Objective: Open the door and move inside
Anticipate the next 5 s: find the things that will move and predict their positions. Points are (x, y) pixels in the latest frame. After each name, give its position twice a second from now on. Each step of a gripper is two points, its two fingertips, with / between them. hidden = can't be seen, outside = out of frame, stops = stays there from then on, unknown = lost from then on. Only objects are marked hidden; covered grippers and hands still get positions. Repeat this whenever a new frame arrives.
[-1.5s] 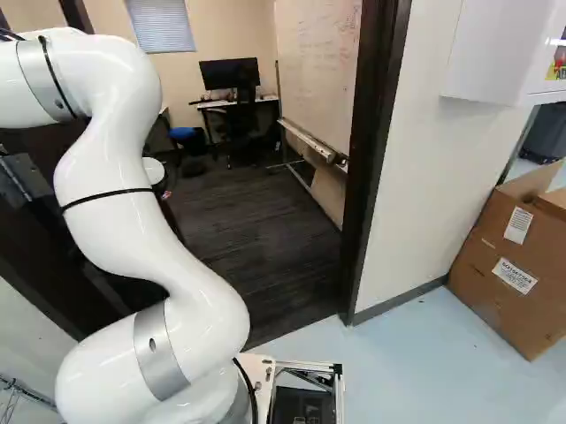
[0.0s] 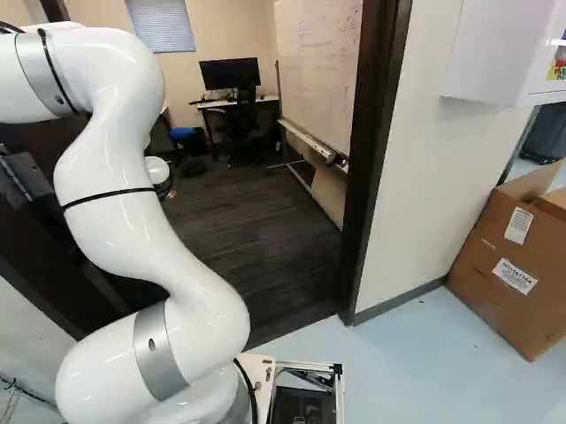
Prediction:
black two-finger gripper: (129, 137)/(172, 158) (136, 138)/(182, 160) (144, 138)/(192, 161) (151, 139)/(203, 163) (168, 144)/(226, 170) (185, 150)/(250, 178) (200, 157)/(271, 187) (206, 165)/(280, 196) (209, 170)/(284, 200) stops

